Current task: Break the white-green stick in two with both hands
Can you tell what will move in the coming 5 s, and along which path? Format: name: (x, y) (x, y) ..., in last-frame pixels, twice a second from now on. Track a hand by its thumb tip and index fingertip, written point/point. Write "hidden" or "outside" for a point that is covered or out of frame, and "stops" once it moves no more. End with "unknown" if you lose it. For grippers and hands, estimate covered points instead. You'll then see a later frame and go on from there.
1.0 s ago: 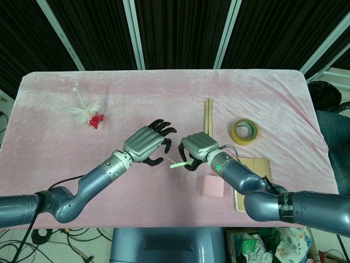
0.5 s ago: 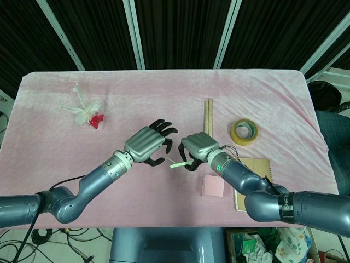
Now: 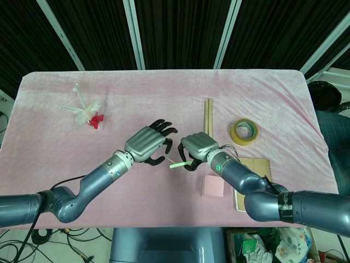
long white-green stick piece: (181, 164) (182, 164) (182, 164) (188, 162) (202, 157) (191, 163) (183, 159) (186, 163) (190, 165) stops
short white-green stick piece: (171, 161) (171, 161) (172, 160) (162, 158) (143, 154) (137, 161) (141, 165) (137, 169) stops
left robot hand: (164, 158)/(166, 153) (165, 158)/(167, 155) (165, 157)/(166, 155) (158, 155)/(158, 153) (139, 150)/(139, 148) (131, 159)/(132, 157) (136, 164)/(137, 162) (133, 172)/(144, 152) (136, 168)/(148, 134) (133, 150)/(144, 111) (90, 162)/(93, 122)
right robot hand: (185, 166)/(185, 161) (186, 166)/(186, 161) (186, 167)/(186, 162) (191, 164)/(192, 159) (205, 159)/(206, 154) (195, 165)/(195, 161) (186, 161)/(186, 157) (191, 165)/(191, 161) (199, 168)/(190, 140) (234, 142)/(231, 105) (276, 164)/(283, 123)

